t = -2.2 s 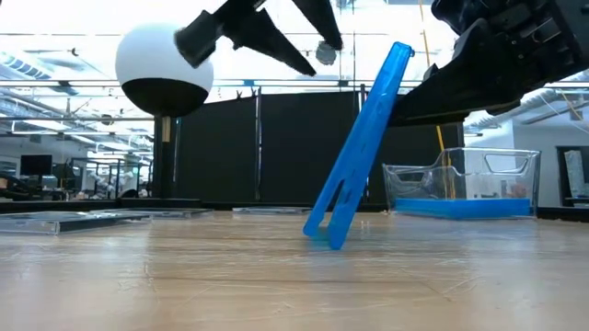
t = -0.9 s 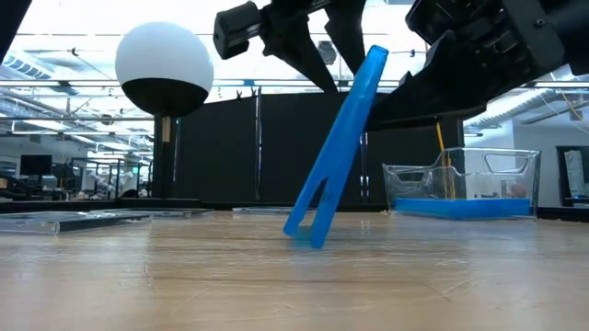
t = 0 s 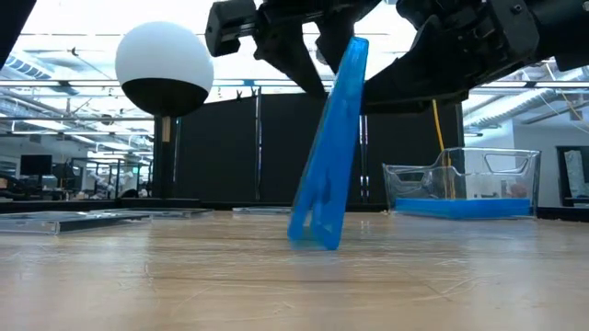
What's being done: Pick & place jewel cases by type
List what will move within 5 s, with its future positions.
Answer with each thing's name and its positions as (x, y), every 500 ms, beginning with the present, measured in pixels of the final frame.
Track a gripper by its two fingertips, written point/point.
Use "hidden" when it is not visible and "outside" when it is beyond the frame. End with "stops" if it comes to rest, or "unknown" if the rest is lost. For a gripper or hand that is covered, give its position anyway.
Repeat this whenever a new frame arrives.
translucent blue disc case: (329, 150) (326, 151) (334, 147) (354, 113) (393, 51) (423, 17) (423, 83) (437, 105) (444, 129) (445, 141) (447, 168)
left gripper: (325, 98)/(345, 83) (303, 116)/(317, 104) (305, 111)/(312, 104) (323, 83)/(330, 78) (361, 37)/(367, 35) (392, 16)/(396, 15) (399, 83)/(403, 78) (413, 105)/(417, 99) (416, 130)/(421, 123) (417, 139)/(421, 131) (417, 150)/(424, 127)
right gripper: (354, 110)/(358, 103) (357, 118)/(361, 110) (389, 124)/(391, 115) (426, 134)/(427, 127) (454, 144)/(454, 138) (477, 151)/(475, 146) (475, 148)/(473, 142) (475, 134)/(473, 128) (496, 103)/(493, 97) (494, 99)/(492, 94) (493, 98)/(491, 93)

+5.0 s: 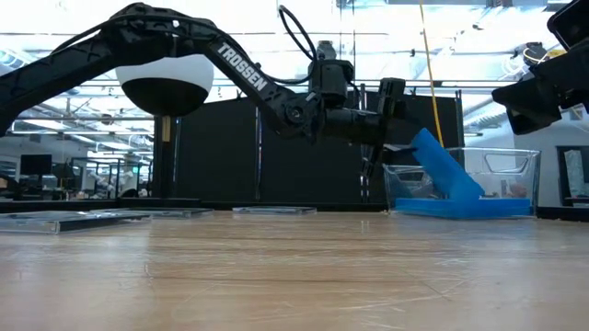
translucent blue disc case: (447, 168) (452, 191) (452, 196) stops
left gripper: (417, 150)/(424, 127) (428, 127)/(433, 100) (403, 61)/(415, 47) (361, 4)/(377, 1) (287, 25)/(290, 8) (213, 45)/(204, 15) (171, 83)/(160, 59) (158, 96)/(145, 76) (158, 99)/(144, 80) stops
right gripper: (493, 98)/(491, 93) (491, 100)/(489, 94) (498, 90)/(496, 84) (505, 78)/(505, 70) (496, 68)/(515, 48) (488, 58)/(525, 27) (432, 74)/(450, 52) (318, 74)/(316, 62) (284, 149)/(281, 141) (287, 176)/(284, 171) (276, 165)/(272, 160)

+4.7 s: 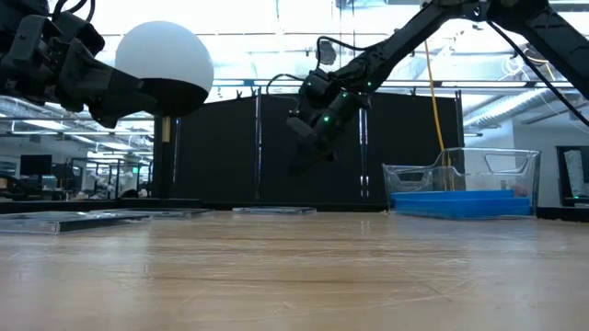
clear jewel case with black tray: (152, 213) (152, 213) (152, 213) (152, 213) (152, 213) (153, 214) (164, 216) (201, 221) (265, 228) (353, 232) (419, 233)
left gripper: (157, 101)/(144, 83) (157, 101)/(144, 83) (157, 101)/(144, 83) (157, 101)/(144, 83) (157, 101)/(144, 83) (157, 101)/(144, 83) (157, 101)/(144, 83) (157, 101)/(144, 83) (157, 101)/(144, 83) (158, 96)/(144, 75) (158, 82)/(146, 57)
right gripper: (292, 175)/(288, 170) (266, 158)/(262, 153) (243, 153)/(240, 148) (227, 186)/(224, 181) (194, 189)/(191, 185) (189, 208)/(185, 204) (192, 215)/(187, 211) (219, 221)/(213, 217) (305, 229)/(298, 226) (440, 235)/(433, 232) (488, 222)/(482, 218)

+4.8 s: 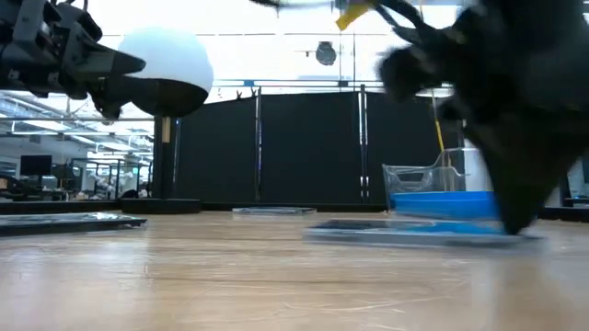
clear jewel case with black tray: (416, 233) (424, 233) (426, 233) (426, 233) (424, 232) (417, 232) (389, 229) (378, 227) (370, 227) (364, 228) (361, 229)
left gripper: (158, 88)/(145, 64) (158, 72)/(146, 47) (160, 88)/(149, 65) (175, 117)/(168, 96) (217, 151)/(216, 133) (279, 219)/(288, 206) (287, 233)/(300, 222) (281, 234)/(294, 222) (275, 234)/(289, 222) (270, 234)/(284, 222) (267, 234)/(282, 221)
right gripper: (514, 234)/(508, 231) (449, 204)/(442, 199) (458, 148)/(452, 144) (505, 154)/(498, 149) (526, 204)/(513, 199) (529, 226)/(506, 221) (496, 235)/(470, 224) (471, 234)/(447, 217) (463, 228)/(439, 212) (459, 226)/(435, 212) (461, 238)/(438, 223)

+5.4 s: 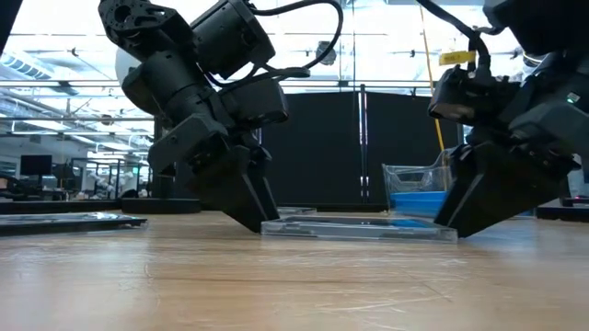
clear jewel case with black tray: (358, 228) (350, 228) (335, 217) (324, 192) (322, 162) (321, 160) (320, 162) (321, 161) (320, 161) (312, 165) (309, 117)
left gripper: (263, 234)/(279, 221) (255, 234)/(273, 222) (242, 234)/(261, 222) (241, 233)/(261, 221) (255, 234)/(272, 222) (262, 234)/(279, 224) (262, 234)/(279, 224) (262, 234)/(279, 224) (257, 234)/(274, 224) (245, 234)/(263, 222) (234, 156)/(244, 144)
right gripper: (459, 237)/(435, 223) (448, 238)/(421, 222) (432, 218)/(406, 200) (399, 172)/(385, 159) (361, 130)/(359, 121) (349, 132)/(349, 117) (345, 132)/(345, 103) (347, 131)/(338, 98) (350, 134)/(338, 106) (358, 130)/(354, 116) (374, 120)/(371, 111)

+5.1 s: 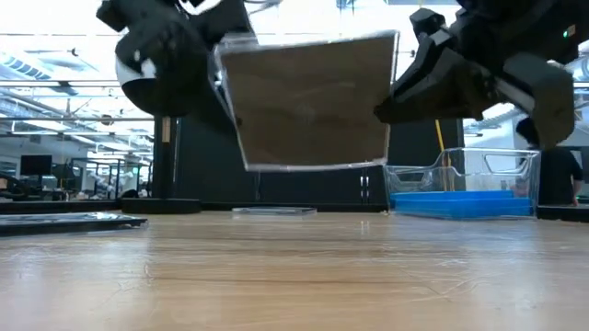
clear jewel case with black tray: (309, 105) (295, 74) hidden hidden hidden hidden hidden hidden hidden hidden hidden
clear jewel case with black tray: (46, 223) (46, 223) (46, 223) (46, 223) (46, 223) (48, 223) (54, 223) (54, 223) (73, 223) (151, 223) (226, 224)
left gripper: (232, 137)/(240, 124) (223, 23)/(239, 14) (162, 9)/(168, 9) (158, 14)/(165, 14) (158, 27)/(165, 26) (158, 38)/(166, 36) (158, 44)/(167, 42) (159, 50)/(168, 47) (162, 63)/(170, 60) (166, 87)/(175, 86) (168, 107)/(180, 107)
right gripper: (377, 118)/(375, 109) (375, 90)/(372, 82) (329, 3)/(326, 0) outside outside (0, 39)/(0, 28) (0, 67)/(0, 44) (47, 126)/(45, 105) (124, 197)/(119, 193) (223, 197)/(216, 193) (304, 165)/(294, 160)

